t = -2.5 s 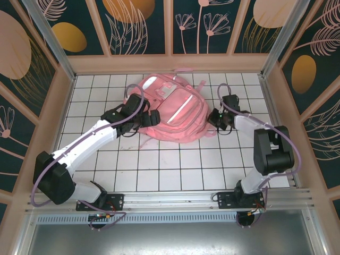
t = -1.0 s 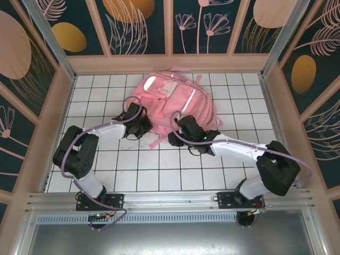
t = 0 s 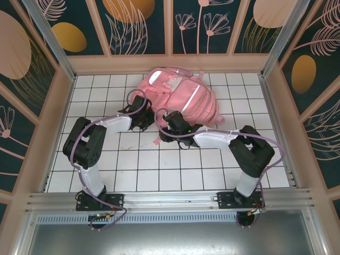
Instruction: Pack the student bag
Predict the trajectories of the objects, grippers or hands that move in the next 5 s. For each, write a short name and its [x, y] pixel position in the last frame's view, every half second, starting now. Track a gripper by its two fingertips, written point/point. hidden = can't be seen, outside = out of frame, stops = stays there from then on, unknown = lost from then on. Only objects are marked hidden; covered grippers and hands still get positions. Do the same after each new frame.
pink backpack: [176, 99] [176, 99] [176, 98] [176, 98] [169, 99] [164, 100] [161, 99] [160, 100] [156, 102] [149, 106] [144, 108]
robot's left gripper: [154, 119]/[154, 119] [154, 119]/[154, 119] [154, 119]/[154, 119] [153, 119]/[153, 119] [143, 116]/[143, 116] [128, 115]/[132, 111] [144, 135]/[150, 128] [158, 131]/[160, 129] [149, 128]/[149, 128] [117, 130]/[117, 130] [124, 135]/[130, 126]
robot's right gripper: [163, 133]/[168, 132] [162, 131]/[167, 130] [160, 129]/[163, 128] [166, 128]/[167, 128] [196, 129]/[196, 129] [190, 131]/[190, 131] [163, 136]/[163, 136] [164, 137]/[164, 137] [178, 131]/[178, 131] [177, 126]/[177, 125] [163, 132]/[163, 132]

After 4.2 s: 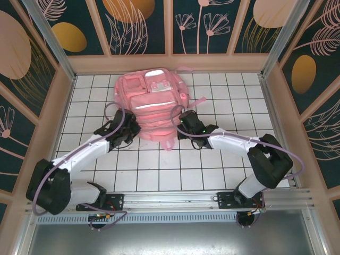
pink backpack: [152, 104] [147, 107] [143, 109] [143, 109] [141, 109] [140, 110] [144, 109] [150, 108] stops
robot's left gripper: [136, 128]/[136, 128] [111, 132]/[116, 126] [137, 137]/[143, 129] [149, 135]/[149, 135] [139, 132]/[139, 132] [131, 133]/[131, 132] [152, 129]/[152, 129] [161, 112]/[177, 103] [91, 116]/[110, 107] [82, 123]/[100, 115] [88, 119]/[107, 114]
robot's right gripper: [183, 128]/[183, 128] [167, 130]/[167, 130] [163, 131]/[163, 131] [164, 132]/[164, 132] [173, 123]/[174, 123] [175, 115]/[175, 115] [190, 101]/[197, 101] [211, 92]/[230, 97] [227, 109]/[245, 114] [234, 113]/[252, 119] [232, 114]/[250, 118]

